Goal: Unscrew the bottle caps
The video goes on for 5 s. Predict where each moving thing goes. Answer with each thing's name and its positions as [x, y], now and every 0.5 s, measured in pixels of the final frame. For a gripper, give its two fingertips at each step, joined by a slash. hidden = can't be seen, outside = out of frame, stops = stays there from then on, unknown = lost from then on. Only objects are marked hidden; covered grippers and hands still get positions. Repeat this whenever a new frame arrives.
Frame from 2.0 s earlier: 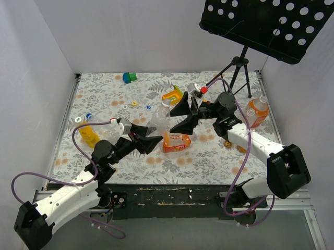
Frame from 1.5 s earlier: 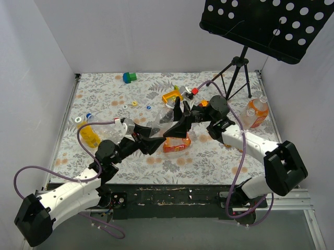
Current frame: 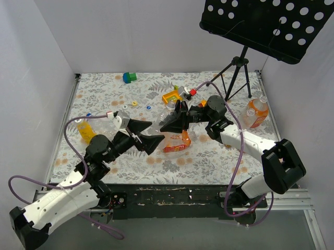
clear plastic bottle: [162, 121] [163, 124] [164, 128] [165, 130] [165, 131] [165, 131] [165, 132] [165, 132] [165, 132] [160, 132] [152, 119]
robot's left gripper: [152, 122]/[165, 134] [166, 111]/[178, 119] [165, 111]/[176, 117] [168, 111]/[175, 115] [169, 110]/[175, 114] [169, 110]/[174, 114] [170, 111]/[175, 115] [167, 109]/[176, 116] [171, 112]/[175, 115] [163, 110]/[167, 114] [147, 94]/[152, 96]
robot's right gripper: [160, 128]/[159, 124] [160, 132]/[160, 127] [161, 132]/[160, 127] [160, 133]/[160, 128] [160, 133]/[160, 128] [160, 136]/[159, 128] [160, 133]/[160, 131] [160, 134]/[160, 131] [161, 136]/[159, 129] [166, 136]/[164, 121] [185, 130]/[183, 113]

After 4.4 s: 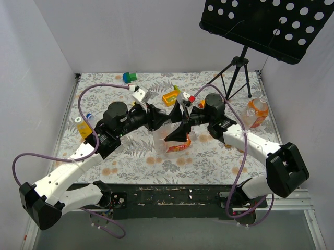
clear plastic bottle: [161, 133] [153, 121] [145, 109] [140, 99] [141, 91] stops
robot's left gripper: [164, 112]/[169, 115] [149, 98]/[155, 100] [136, 83]/[141, 84] [135, 79]/[140, 80] [136, 73]/[141, 74] [138, 74]/[143, 76] [136, 76]/[146, 79] [131, 72]/[147, 76] [128, 68]/[144, 70] [122, 84]/[139, 88] [127, 113]/[141, 118]
robot's right gripper: [164, 138]/[161, 123] [183, 127]/[181, 110] [200, 145]/[201, 127] [202, 145]/[202, 128] [201, 145]/[201, 128] [201, 145]/[201, 128] [201, 145]/[201, 128] [201, 145]/[201, 128] [204, 143]/[205, 127] [205, 143]/[206, 127] [206, 147]/[207, 131]

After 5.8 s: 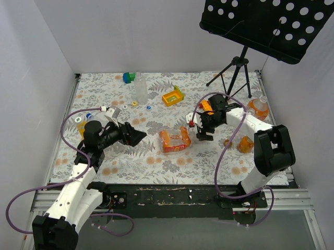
wide bottle with orange label: [176, 140] [175, 142] [175, 144] [179, 158] [182, 169] [182, 170] [181, 172] [180, 173] [176, 171] [170, 166] [167, 162]
robot's left gripper: [134, 128]/[146, 133] [133, 128]/[146, 133] [137, 128]/[148, 133] [145, 133]/[151, 138] [155, 143]/[159, 145] [171, 154]/[177, 155] [180, 166]/[186, 167] [182, 169]/[185, 169] [174, 167]/[176, 170] [168, 158]/[170, 163] [167, 154]/[169, 160]
robot's right gripper: [199, 140]/[196, 126] [196, 142]/[194, 136] [196, 141]/[194, 136] [200, 155]/[197, 149] [204, 165]/[201, 159] [203, 166]/[199, 161] [201, 164]/[198, 159] [202, 164]/[198, 159] [204, 165]/[198, 147] [198, 158]/[198, 139] [195, 161]/[194, 145]

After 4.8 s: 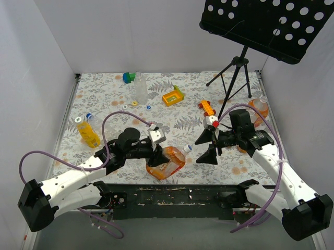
robot's right gripper: [195, 160]/[195, 143] [195, 161]/[193, 145] [194, 161]/[192, 146] [194, 162]/[192, 147] [193, 161]/[191, 147] [192, 158]/[190, 146] [191, 158]/[190, 147] [190, 157]/[190, 147] [189, 154]/[189, 146] [189, 152]/[190, 146] [189, 150]/[190, 145]

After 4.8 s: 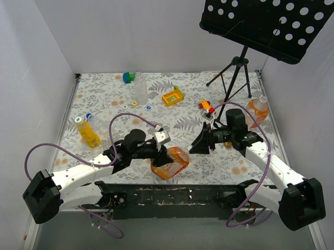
wide bottle with orange label: [170, 162] [170, 164] [171, 166] [170, 169] [170, 170] [170, 170] [170, 170] [170, 170] [169, 168] [169, 168] [170, 170]
robot's left gripper: [171, 155]/[173, 160] [171, 156]/[173, 161] [172, 158]/[174, 163] [171, 161]/[173, 166] [171, 162]/[172, 167] [171, 162]/[172, 167] [171, 162]/[172, 167] [170, 163]/[172, 168] [170, 160]/[172, 165] [170, 160]/[172, 165] [171, 163]/[172, 168]
robot's right gripper: [189, 151]/[190, 146] [190, 149]/[190, 147] [192, 154]/[191, 150] [191, 159]/[189, 154] [191, 160]/[189, 155] [192, 161]/[189, 155] [192, 160]/[189, 155] [195, 164]/[192, 149] [191, 157]/[192, 149] [190, 157]/[191, 153] [193, 160]/[190, 154]

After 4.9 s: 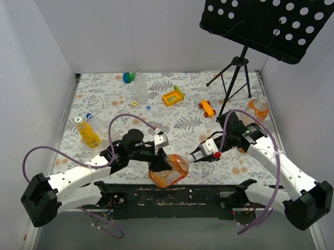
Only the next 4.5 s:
robot's right gripper: [193, 160]/[190, 154] [194, 163]/[191, 156] [199, 166]/[194, 148] [195, 159]/[194, 143] [189, 157]/[190, 147] [188, 156]/[188, 154] [191, 158]/[189, 153] [192, 159]/[189, 154] [193, 158]/[190, 153] [199, 160]/[196, 144]

